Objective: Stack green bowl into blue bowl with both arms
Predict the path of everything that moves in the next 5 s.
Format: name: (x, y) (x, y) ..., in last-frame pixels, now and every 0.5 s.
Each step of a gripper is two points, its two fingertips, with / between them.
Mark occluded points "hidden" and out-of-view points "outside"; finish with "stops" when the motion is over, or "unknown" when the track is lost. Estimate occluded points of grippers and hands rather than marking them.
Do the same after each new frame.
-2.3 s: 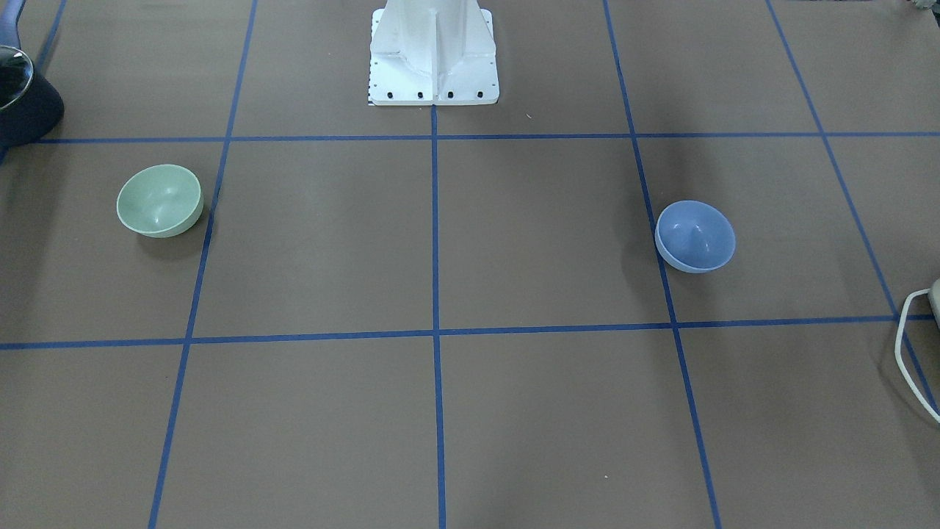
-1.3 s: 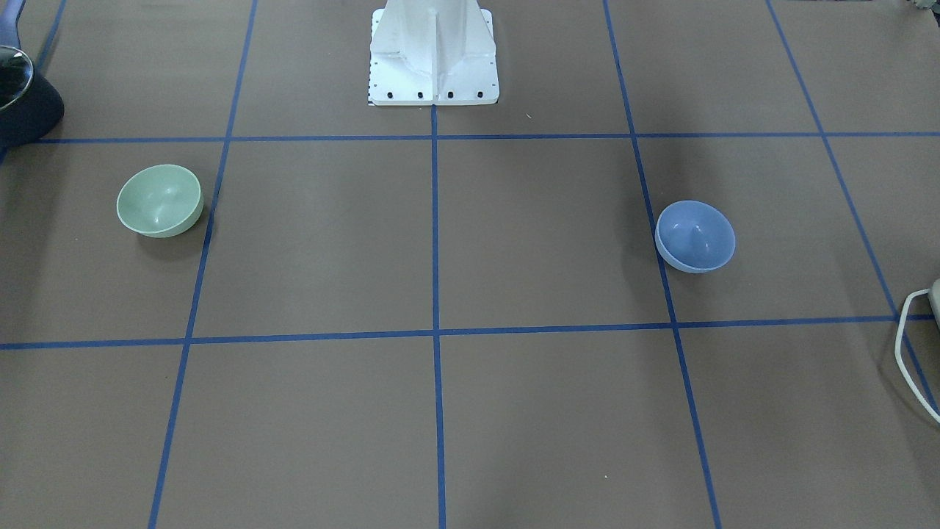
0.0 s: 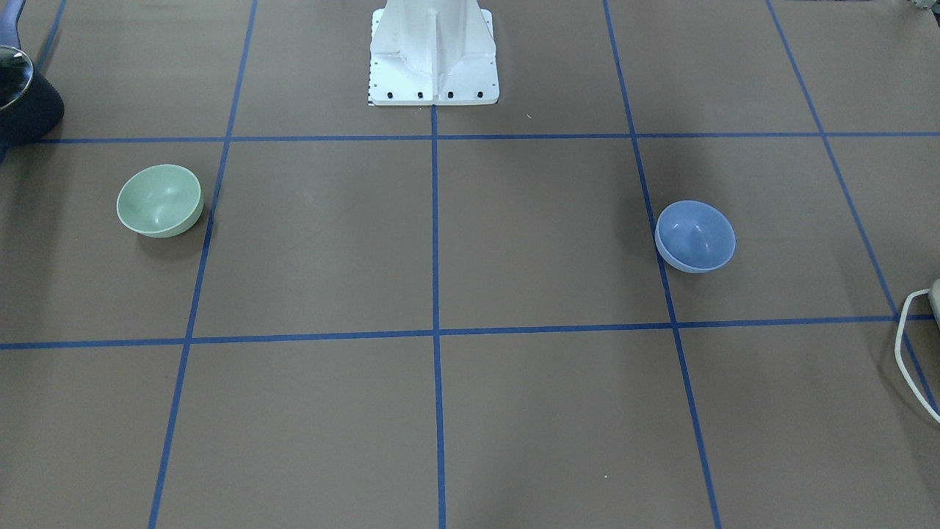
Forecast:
blue bowl: (695, 237) (695, 237) (695, 237) (695, 237) (672, 237) (601, 238) (529, 239) (483, 238) (445, 237) stops
robot's left gripper: outside (918, 238)/(862, 224) (810, 246)/(761, 235) (758, 247)/(714, 238) (726, 244)/(721, 243) (697, 247)/(696, 247) (586, 245)/(584, 245) (487, 236)/(485, 236) (475, 235)/(473, 235) (480, 235)/(465, 235) (511, 230)/(461, 228)

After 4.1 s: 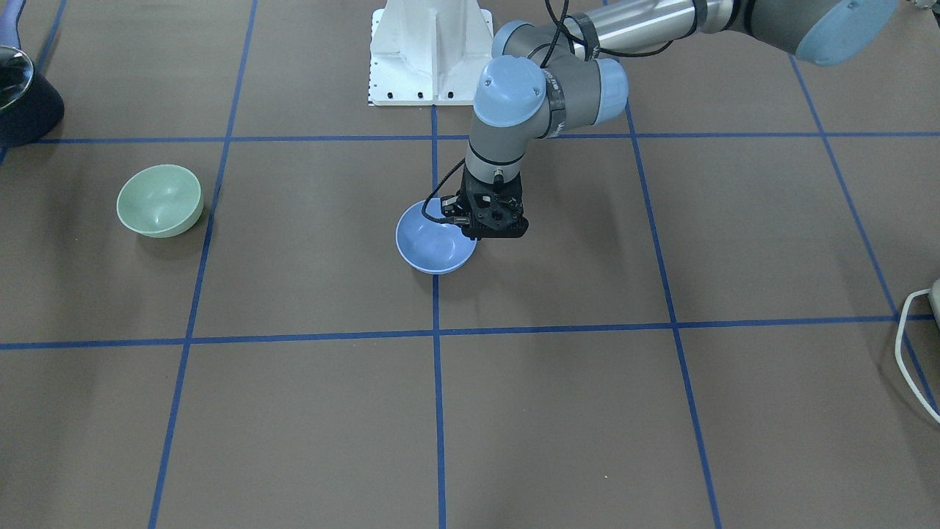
green bowl: (160, 201) (160, 201) (160, 201) (160, 201) (160, 201) (160, 202) (157, 204) (161, 207) (189, 213) (216, 220) (286, 219)
robot's left gripper: (474, 235)/(472, 235) (485, 234)/(460, 234) (529, 233)/(477, 230) (695, 261)/(640, 253) (888, 250)/(830, 236) outside/(911, 201) outside/(915, 196) outside/(915, 195) outside/(916, 195) outside/(939, 188) outside
robot's right gripper: outside outside (2, 273)/outside (52, 268)/outside (87, 244)/(25, 266) (123, 223)/(68, 247) (139, 215)/(94, 234) (131, 222)/(125, 225) (139, 215)/(136, 216) (168, 229)/(166, 230) (259, 238)/(256, 239)

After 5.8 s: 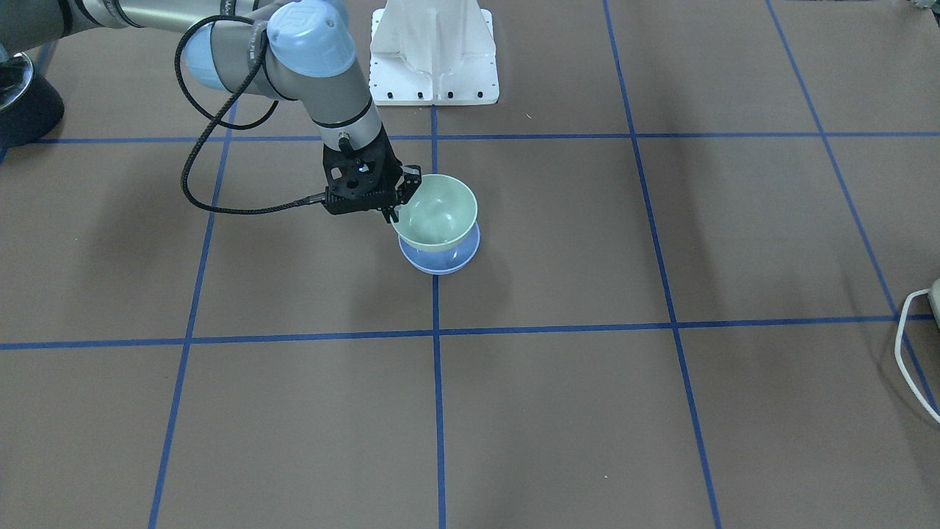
green bowl: (436, 213) (437, 218) (438, 222) (439, 227) stops
robot's right gripper: (397, 219)/(394, 220) (404, 230)/(402, 230) (405, 231)/(402, 232) (405, 232)/(402, 232) (405, 233)/(402, 233) (406, 234)/(404, 235) (423, 239)/(391, 243) (412, 253)/(357, 259) (291, 276)/(227, 285) (63, 278)/outside outside

